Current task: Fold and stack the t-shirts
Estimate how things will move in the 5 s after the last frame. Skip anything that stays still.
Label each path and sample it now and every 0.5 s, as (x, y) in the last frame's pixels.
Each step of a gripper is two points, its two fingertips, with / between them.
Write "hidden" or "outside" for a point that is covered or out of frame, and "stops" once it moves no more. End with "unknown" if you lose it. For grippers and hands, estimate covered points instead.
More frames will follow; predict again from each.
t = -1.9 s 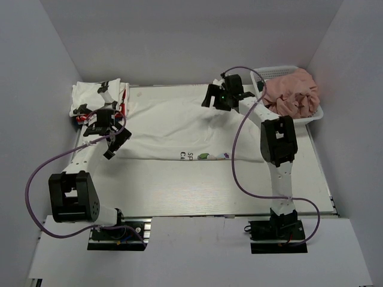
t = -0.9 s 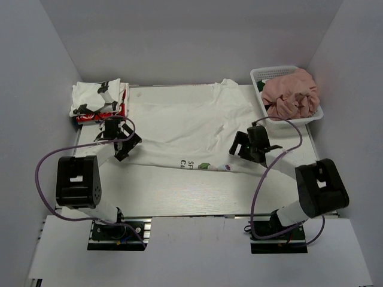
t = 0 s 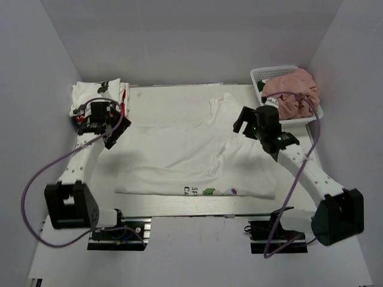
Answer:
white t-shirt with colorful cartoon print: (197, 153) (197, 153) (197, 153) (197, 154) (197, 158) (195, 164) (194, 168) stops
robot's left gripper: (116, 141)/(128, 126) (119, 130)/(130, 120) (123, 129)/(126, 125) (125, 128)/(125, 128) (123, 132)/(123, 132) (121, 127)/(121, 127) (120, 139)/(120, 139) (113, 162)/(125, 151) (116, 148)/(129, 134) (125, 154)/(139, 141) (132, 151)/(145, 139)
robot's right gripper: (235, 125)/(252, 130) (221, 87)/(238, 88) (215, 91)/(229, 91) (224, 99)/(224, 99) (238, 106)/(238, 106) (248, 122)/(248, 122) (246, 152)/(246, 152) (235, 180)/(252, 183) (229, 158)/(246, 159) (199, 190)/(211, 184) (200, 181)/(215, 174)

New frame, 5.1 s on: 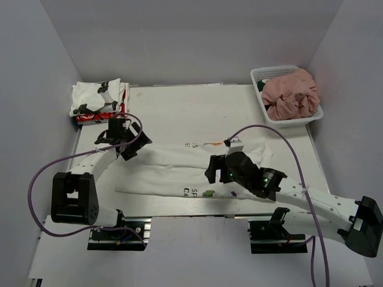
white t-shirt with colorful cartoon print: (194, 170) (194, 172) (192, 180) (188, 181) (183, 178) (175, 156) (173, 151) (174, 151) (175, 153) (179, 154) (184, 150)
robot's left gripper: (137, 153)/(151, 142) (137, 163)/(151, 152) (134, 163)/(148, 152) (128, 167)/(142, 154) (123, 179)/(137, 165) (125, 187)/(140, 174) (140, 192)/(158, 183) (143, 183)/(162, 178) (150, 192)/(169, 189) (164, 198)/(184, 197) (183, 188)/(203, 187)
robot's right gripper: (206, 172)/(223, 169) (213, 190)/(231, 187) (210, 207)/(227, 203) (225, 179)/(244, 182) (228, 159)/(245, 164) (203, 111)/(217, 112) (190, 98)/(203, 97) (190, 103)/(205, 102) (200, 125)/(216, 124) (203, 123)/(219, 123) (193, 100)/(207, 102)

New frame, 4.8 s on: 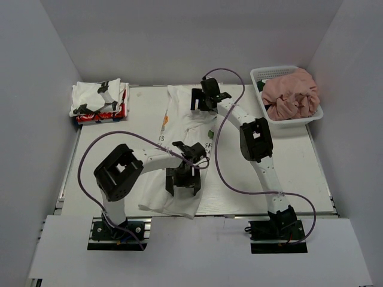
white t-shirt with colorful cartoon print: (183, 152) (186, 148) (189, 145) (189, 144) (189, 144) (189, 144) (189, 144) (191, 133) (191, 122) stops
robot's left gripper: (174, 195)/(194, 194) (184, 185)/(204, 184) (146, 189)/(165, 181) (143, 197)/(158, 189) (142, 196)/(158, 187) (150, 201)/(162, 196) (158, 201)/(158, 201) (166, 176)/(166, 176) (168, 133)/(168, 133) (171, 120)/(171, 120) (159, 118)/(176, 114)
robot's right gripper: (193, 108)/(208, 109) (191, 100)/(204, 100) (198, 107)/(215, 103) (204, 171)/(221, 167) (202, 200)/(218, 195) (196, 206)/(212, 204) (203, 202)/(203, 202) (203, 184)/(203, 184) (209, 143)/(209, 143) (209, 129)/(209, 129) (199, 126)/(215, 126)

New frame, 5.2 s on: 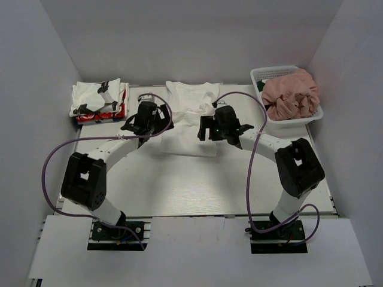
white t-shirt with colorful cartoon print: (191, 120) (191, 120) (191, 120) (190, 133) (189, 139) (189, 133) (189, 126) (187, 123) (186, 123) (184, 130) (183, 133)
robot's left gripper: (155, 128)/(172, 123) (150, 153)/(167, 147) (164, 148)/(164, 148) (164, 162)/(164, 162) (163, 149)/(163, 149) (163, 114)/(163, 114) (164, 101)/(164, 101) (150, 106)/(166, 99) (165, 133)/(179, 126) (161, 140)/(175, 134) (149, 136)/(166, 130)
robot's right gripper: (199, 135)/(214, 134) (202, 150)/(218, 152) (210, 154)/(212, 154) (216, 164)/(216, 164) (216, 157)/(216, 157) (219, 128)/(219, 128) (215, 107)/(215, 107) (207, 103)/(221, 103) (197, 129)/(208, 131) (200, 141)/(212, 142) (206, 149)/(221, 147)

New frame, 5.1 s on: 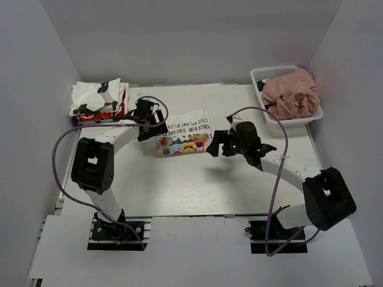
white t-shirt with colorful cartoon print: (183, 133) (182, 132) (178, 129) (154, 112) (128, 95) (112, 91) (100, 90) (92, 91) (92, 96) stops
robot's left gripper: (149, 138)/(166, 132) (156, 138)/(166, 135) (160, 127)/(160, 127) (136, 98)/(137, 99) (112, 70)/(113, 71) (91, 75)/(92, 75) (77, 88)/(78, 88) (72, 90)/(73, 90) (69, 96)/(82, 92) (87, 89)/(104, 87) (102, 91)/(118, 90)
robot's right gripper: (207, 149)/(221, 147) (210, 146)/(225, 143) (216, 148)/(231, 145) (219, 146)/(235, 144) (225, 146)/(243, 144) (225, 148)/(243, 146) (219, 145)/(236, 142) (214, 143)/(231, 141) (211, 144)/(227, 142) (209, 145)/(225, 142) (209, 150)/(225, 147)

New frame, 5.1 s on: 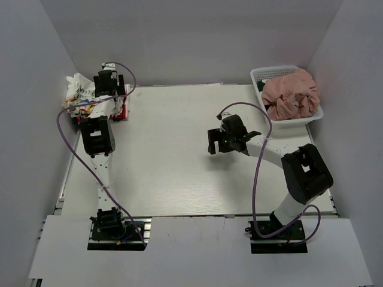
white t-shirt with colorful cartoon print: (93, 96) (95, 94) (97, 96) (98, 96) (98, 96) (98, 96) (98, 98) (98, 100) (101, 101) stops
folded white t-shirt with dark print: (96, 97) (99, 99) (102, 100) (102, 100) (102, 100) (102, 100) (102, 100) (103, 101) (105, 102) stops
folded red and white t-shirt: (102, 104) (105, 105) (107, 106) (107, 106) (107, 106) (107, 106) (107, 106) (108, 106) (110, 106) stops
robot's left gripper: (104, 91)/(120, 90) (116, 91)/(131, 92) (113, 82)/(132, 81) (111, 122)/(128, 113) (105, 110)/(123, 102) (99, 81)/(116, 78) (78, 84)/(94, 79) (81, 96)/(95, 89) (85, 95)/(99, 87) (95, 78)/(111, 71) (123, 130)/(138, 122)
robot's right gripper: (209, 150)/(225, 147) (210, 149)/(225, 146) (211, 143)/(227, 140) (219, 149)/(235, 147) (218, 151)/(234, 150) (212, 148)/(227, 146) (203, 145)/(217, 142) (199, 144)/(213, 141) (202, 148)/(215, 145) (209, 145)/(224, 143) (220, 149)/(236, 149)

